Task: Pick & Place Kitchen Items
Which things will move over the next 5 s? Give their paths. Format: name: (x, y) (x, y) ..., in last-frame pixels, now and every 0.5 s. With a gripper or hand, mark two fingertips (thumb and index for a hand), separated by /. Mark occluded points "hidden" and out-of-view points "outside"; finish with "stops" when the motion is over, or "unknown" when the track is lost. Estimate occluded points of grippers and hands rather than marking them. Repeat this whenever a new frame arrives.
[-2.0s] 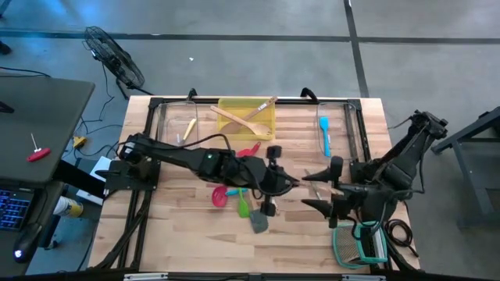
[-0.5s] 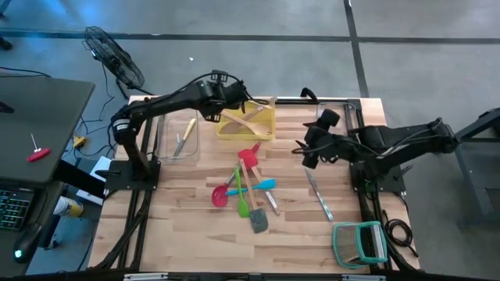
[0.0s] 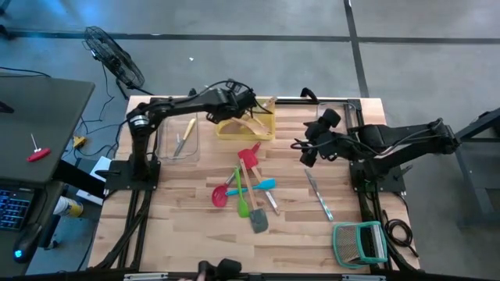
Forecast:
human hand: (197, 279)/(203, 272) (209, 279)/(216, 269) (214, 279)/(220, 266) outside outside outside outside outside outside outside outside
robot's left gripper: (222, 94)/(221, 95) (229, 100)/(228, 101) (233, 103)/(231, 106) (236, 100)/(233, 103) (234, 139)/(233, 143) (229, 173)/(228, 177) (238, 195)/(236, 200) (239, 207)/(237, 211) (233, 226)/(230, 230) (227, 239)/(223, 243) (229, 240)/(225, 243)
robot's right gripper: (295, 138)/(303, 125) (296, 135)/(304, 122) (297, 134)/(305, 121) (293, 141)/(299, 127) (295, 180)/(295, 166) (311, 194)/(315, 182) (317, 201)/(325, 189) (323, 212)/(329, 200) (324, 216)/(330, 204) stops

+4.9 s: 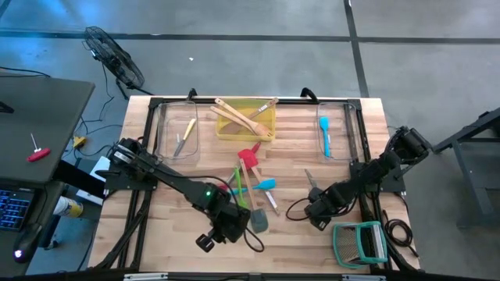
table knife with light blue handle: (319, 195) (312, 198) (312, 198) (308, 197) (302, 194) (300, 190) (300, 189) (301, 190) (295, 180) (287, 163) (283, 162)
robot's left gripper: (229, 240)/(225, 243) (229, 240)/(226, 243) (234, 239)/(231, 244) (234, 240)/(231, 244) (244, 227)/(241, 232) (255, 194)/(254, 200) (257, 190)/(254, 206) (268, 176)/(266, 193) (284, 159)/(283, 177) (287, 152)/(285, 170) (291, 152)/(289, 170)
robot's right gripper: (325, 214)/(330, 207) (328, 212)/(328, 211) (327, 213)/(328, 212) (323, 211)/(323, 210) (313, 205)/(314, 204) (310, 197)/(310, 196) (306, 192)/(306, 191) (297, 191)/(297, 189) (290, 171)/(290, 169) (282, 161)/(282, 159) (278, 158)/(278, 157)

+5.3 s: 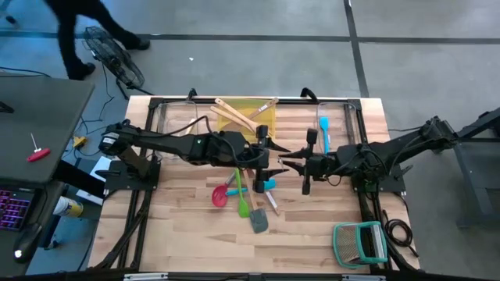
table knife with light blue handle: (280, 162) (280, 162) (281, 160) (268, 142) hidden hidden hidden (177, 129) (176, 138) stops
robot's left gripper: (291, 151)/(290, 169) (291, 154)/(290, 166) (290, 159)/(290, 161) (276, 139)/(276, 141) (237, 112)/(238, 114) (200, 99)/(201, 100) (186, 106)/(187, 107) (180, 129)/(182, 130) (175, 141)/(177, 142) (175, 143)/(179, 145) (182, 145)/(186, 147)
robot's right gripper: (278, 159)/(278, 158) (278, 160)/(278, 158) (278, 165)/(280, 153) (283, 162)/(291, 141) (284, 163)/(291, 142) (284, 163)/(291, 143) (285, 166)/(292, 145) (286, 169)/(292, 148) (286, 169)/(292, 148) stops

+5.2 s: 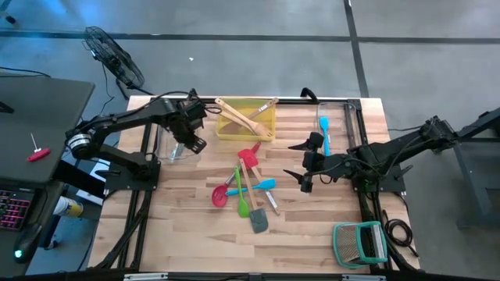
robot's left gripper: (190, 144)/(193, 147) (213, 148)/(215, 152) (225, 152)/(228, 155) (231, 164)/(234, 168) (232, 176)/(235, 179) (234, 178)/(236, 182) (234, 178)/(237, 184) (228, 177)/(239, 184) (233, 181)/(245, 185) stops
robot's right gripper: (283, 169)/(288, 149) (284, 169)/(288, 149) (284, 169)/(289, 149) (286, 171)/(290, 151) (285, 172)/(289, 152) (284, 173)/(288, 154) (282, 174)/(286, 154) (283, 174)/(286, 154) (285, 175)/(286, 155) (288, 190)/(284, 169) (292, 199)/(287, 179)

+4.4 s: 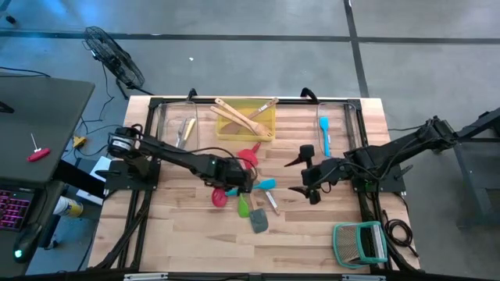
robot's right gripper: (288, 188)/(284, 167) (292, 198)/(286, 178) stops

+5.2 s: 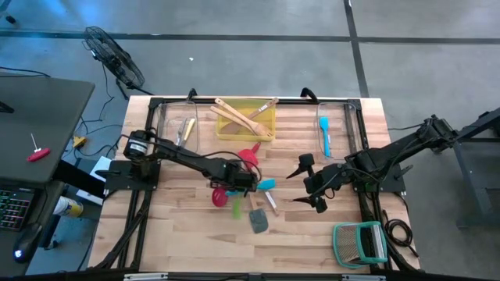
green silicone spoon: (238, 196) (237, 197) (237, 196) (239, 189) (237, 171) hidden (283, 157) (291, 165) (297, 160) (298, 162) (299, 164)
robot's left gripper: (238, 186)/(241, 186) (238, 188)/(240, 188) (240, 187)/(240, 187) (242, 184)/(243, 184) (239, 154)/(239, 154) (257, 135)/(258, 135) (291, 160)/(291, 161) (300, 169)/(300, 170) (307, 161)/(307, 162) stops
robot's right gripper: (292, 199)/(286, 179) (292, 200)/(286, 179) (292, 200)/(286, 179) (293, 200)/(287, 179) (286, 197)/(281, 176) (278, 184)/(276, 160) (281, 179)/(280, 153) (283, 177)/(281, 151) (284, 174)/(282, 158) (281, 167)/(281, 166) (278, 165)/(278, 165)

